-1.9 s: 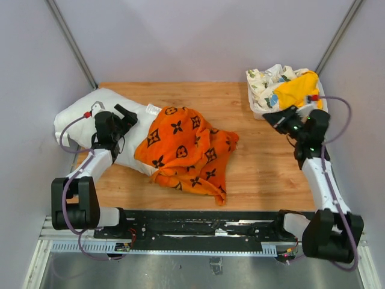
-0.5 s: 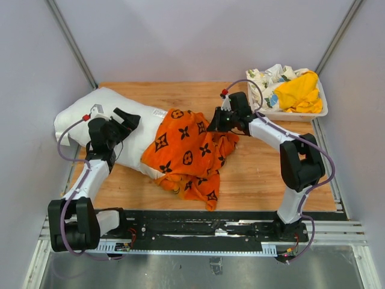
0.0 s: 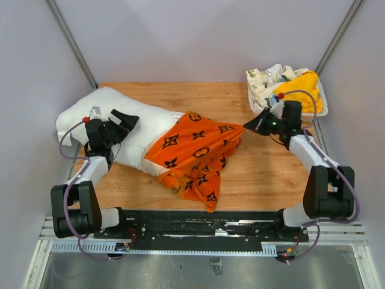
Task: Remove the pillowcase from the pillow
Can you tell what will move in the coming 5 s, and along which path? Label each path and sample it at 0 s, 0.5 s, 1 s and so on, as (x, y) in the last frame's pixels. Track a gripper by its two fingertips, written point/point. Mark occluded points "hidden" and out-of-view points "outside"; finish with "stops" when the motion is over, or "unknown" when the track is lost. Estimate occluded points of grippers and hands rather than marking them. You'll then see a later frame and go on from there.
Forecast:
orange patterned pillowcase: (195, 155) (191, 155) (188, 155) (188, 155) (188, 155) (198, 144) (230, 135) (230, 134) (227, 142) (227, 142) (233, 144)
robot's left gripper: (128, 130)/(137, 118) (126, 130)/(135, 118) (125, 130)/(135, 118) (126, 131)/(135, 119) (126, 131)/(135, 119) (126, 131)/(133, 119) (120, 132)/(128, 119) (115, 134)/(124, 120) (124, 126)/(138, 115) (127, 127)/(143, 117) (144, 112)/(160, 111)
robot's right gripper: (245, 126)/(245, 126) (242, 116)/(256, 121) (171, 182)/(178, 165) (182, 198)/(192, 181) (199, 193)/(200, 192) (249, 159)/(250, 159) (292, 147)/(293, 148) (291, 131)/(297, 135) (241, 131)/(263, 133) (206, 123)/(226, 122) (219, 136)/(220, 136)

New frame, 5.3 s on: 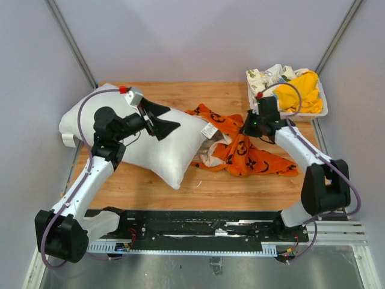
white pillow: (137, 133) (140, 133) (139, 131) (138, 129) (136, 134) (136, 136) (135, 136) (124, 134) (109, 132) (102, 131) (102, 131)
orange patterned pillowcase: (238, 146) (264, 147) (263, 149) (262, 150) stops
robot's left gripper: (171, 110)/(180, 124) (199, 127)/(205, 146) (177, 120)/(195, 127) (182, 118)/(183, 118) (180, 136)/(180, 136) (136, 115)/(156, 132) (209, 125)/(225, 136) (176, 157)/(194, 152) (139, 145)/(156, 135) (163, 126)/(180, 119) (150, 96)/(164, 89)
robot's right gripper: (241, 132)/(242, 132) (284, 122)/(285, 123) (267, 129)/(269, 130) (263, 133)/(265, 134) (260, 132)/(263, 134) (248, 129)/(255, 131) (248, 129)/(255, 131) (251, 128)/(258, 130) (249, 128)/(256, 129) (246, 129)/(254, 131) (242, 139)/(261, 145)

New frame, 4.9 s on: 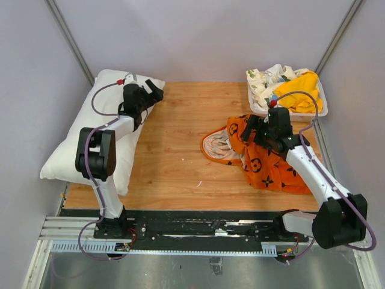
orange patterned pillowcase: (261, 152) (252, 154) (210, 164) (189, 173) (189, 173) (190, 170) (193, 158) (187, 158) stops
robot's left gripper: (148, 99)/(162, 91) (145, 81)/(162, 77) (164, 59)/(175, 69) (175, 96)/(186, 108) (164, 126)/(180, 130) (159, 148)/(174, 148) (165, 159)/(181, 152) (183, 127)/(196, 135) (196, 142)/(201, 159) (195, 146)/(199, 164) (184, 134)/(194, 149)
robot's right gripper: (242, 135)/(261, 141) (245, 143)/(246, 143) (192, 155)/(198, 147) (214, 167)/(229, 160) (193, 187)/(204, 179) (208, 181)/(210, 181) (203, 142)/(211, 141) (222, 150)/(232, 150) (219, 154)/(226, 154) (216, 154)/(229, 154) (216, 156)/(225, 156)

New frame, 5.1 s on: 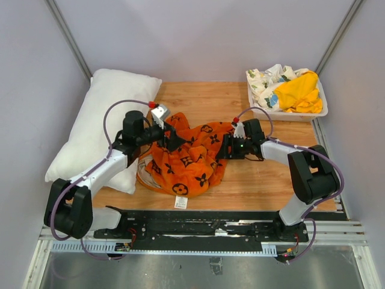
orange patterned pillowcase: (186, 158) (186, 158) (194, 154) (214, 155) (214, 155) (214, 155) (213, 154) (205, 120) (198, 90) (190, 144) (200, 141)
robot's left gripper: (175, 129)/(187, 141) (164, 122)/(179, 129) (154, 128)/(171, 130) (162, 153)/(178, 153) (171, 151)/(182, 149) (176, 145)/(178, 145) (171, 134)/(172, 134) (151, 91)/(152, 91) (87, 42)/(87, 42) outside (77, 10)/(78, 11)
robot's right gripper: (216, 157)/(226, 158) (221, 159)/(222, 159) (261, 138)/(261, 139) (269, 146)/(269, 147) (266, 147)/(266, 148) (265, 147)/(265, 147) (264, 147)/(265, 147) (262, 113)/(262, 114) (323, 37)/(324, 37) outside (332, 6)/(333, 6)

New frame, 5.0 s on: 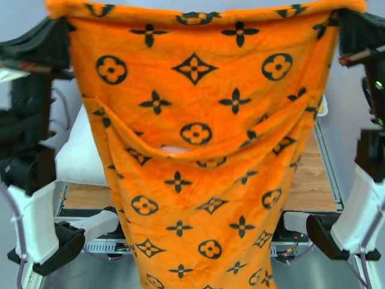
orange patterned pillowcase: (200, 141) (206, 139) (202, 121) (203, 136) (203, 154) (203, 158) (203, 159) (203, 162) stops
robot's left gripper: (63, 10)/(64, 11) (132, 37)/(132, 37) (141, 40)/(141, 40) (140, 77)/(140, 77) (137, 133)/(137, 133) (139, 144)/(139, 144) (143, 167)/(143, 167) (144, 181)/(144, 181) (140, 177)/(158, 167) (157, 132)/(175, 127) (130, 115)/(146, 106)
robot's right gripper: (341, 4)/(343, 4) (277, 37)/(277, 37) (261, 48)/(262, 48) (265, 75)/(265, 75) (260, 133)/(261, 133) (266, 138)/(266, 138) (267, 156)/(267, 156) (263, 177)/(263, 178) (261, 169)/(279, 181) (238, 135)/(257, 141) (228, 131)/(246, 136)

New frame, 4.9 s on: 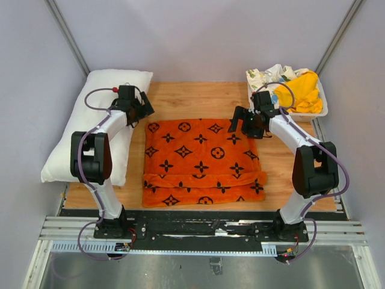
orange patterned pillowcase: (203, 163) (203, 163) (203, 163) (199, 159) (198, 157) (197, 154) (197, 154) (199, 152) (201, 148) (204, 145) (204, 144)
robot's left gripper: (136, 120)/(152, 111) (168, 124)/(172, 123) (154, 129)/(155, 129) (152, 127)/(152, 127) (154, 116)/(154, 116) (156, 118)/(156, 118) (155, 120)/(155, 119) (154, 122)/(155, 121) (158, 118)/(158, 118) (161, 106)/(172, 103) (167, 145)/(181, 145)
robot's right gripper: (228, 132)/(246, 137) (234, 129)/(240, 131) (241, 128)/(242, 128) (241, 122)/(241, 122) (235, 106)/(236, 106) (241, 104)/(242, 104) (237, 125)/(237, 125) (235, 120)/(235, 120) (234, 111)/(235, 111) (227, 108)/(239, 108) (223, 150)/(240, 147)

